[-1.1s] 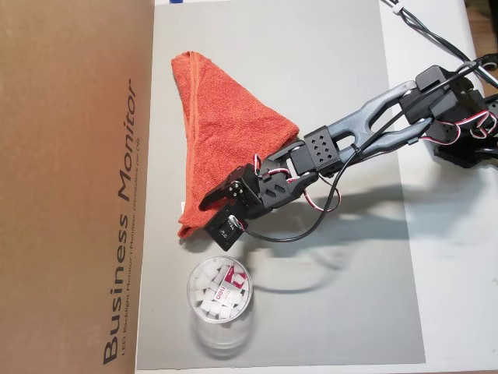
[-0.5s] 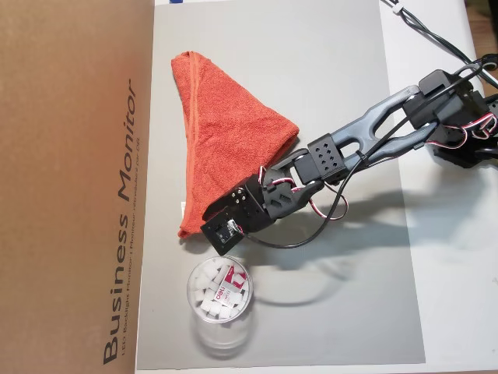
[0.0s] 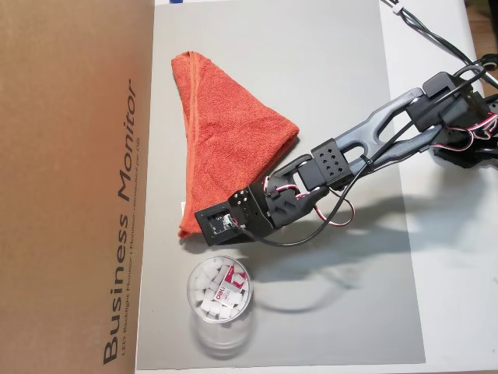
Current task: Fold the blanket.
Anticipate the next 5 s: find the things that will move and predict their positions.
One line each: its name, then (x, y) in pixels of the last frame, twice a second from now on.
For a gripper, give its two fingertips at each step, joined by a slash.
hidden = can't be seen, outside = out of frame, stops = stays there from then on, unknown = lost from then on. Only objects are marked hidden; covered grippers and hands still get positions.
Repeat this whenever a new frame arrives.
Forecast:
gripper: (210, 242)/(205, 232) (209, 243)/(208, 240) (209, 235)/(209, 235) (204, 177)/(204, 177) (217, 119)/(217, 119) (244, 66)/(244, 66) (278, 58)/(278, 58) (306, 68)/(306, 68) (328, 75)/(328, 75) (341, 86)/(341, 86) (348, 100)/(348, 100)

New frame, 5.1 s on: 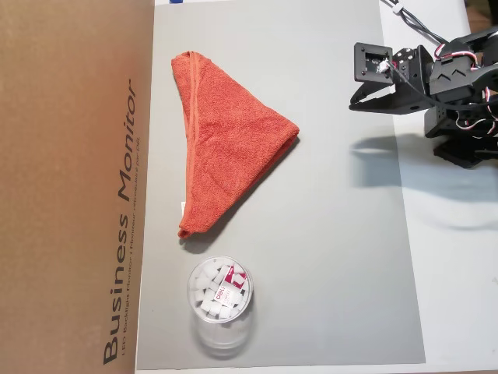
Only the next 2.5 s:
gripper: (349, 102)/(349, 102) (348, 111)/(348, 111) (346, 119)/(346, 119) (347, 122)/(347, 122) (365, 131)/(365, 131) (365, 131)/(365, 131)

